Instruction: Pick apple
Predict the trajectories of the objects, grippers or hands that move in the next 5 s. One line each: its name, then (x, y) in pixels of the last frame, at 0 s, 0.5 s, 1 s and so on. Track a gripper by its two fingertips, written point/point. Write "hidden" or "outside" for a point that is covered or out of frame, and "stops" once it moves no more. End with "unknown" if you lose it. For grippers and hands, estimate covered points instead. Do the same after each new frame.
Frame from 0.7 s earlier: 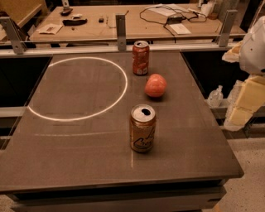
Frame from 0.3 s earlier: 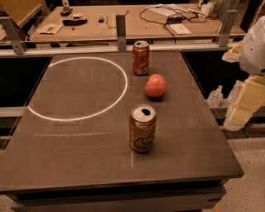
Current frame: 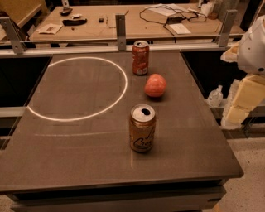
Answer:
robot gripper: (228, 125)/(227, 108) (220, 122)/(220, 106) (209, 119)/(212, 104) (196, 116)/(200, 101) (189, 114)/(193, 99) (179, 111)/(184, 96) (173, 107)/(178, 93) (167, 105)/(172, 90) (161, 103)/(166, 88) (156, 102)/(161, 87) (152, 101)/(157, 86)

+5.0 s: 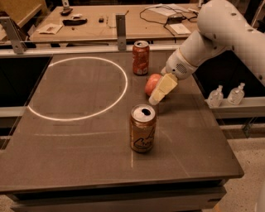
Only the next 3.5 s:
red apple: (156, 86) (154, 87) (154, 87) (155, 85) (157, 79) (159, 75) (162, 70) (164, 67)
robot gripper: (152, 101)/(157, 86) (149, 100)/(153, 84) (148, 99)/(151, 84) (149, 97)/(152, 82) (152, 91)/(154, 76) (153, 86)/(156, 71) (155, 81)/(158, 67) (157, 77)/(160, 63)

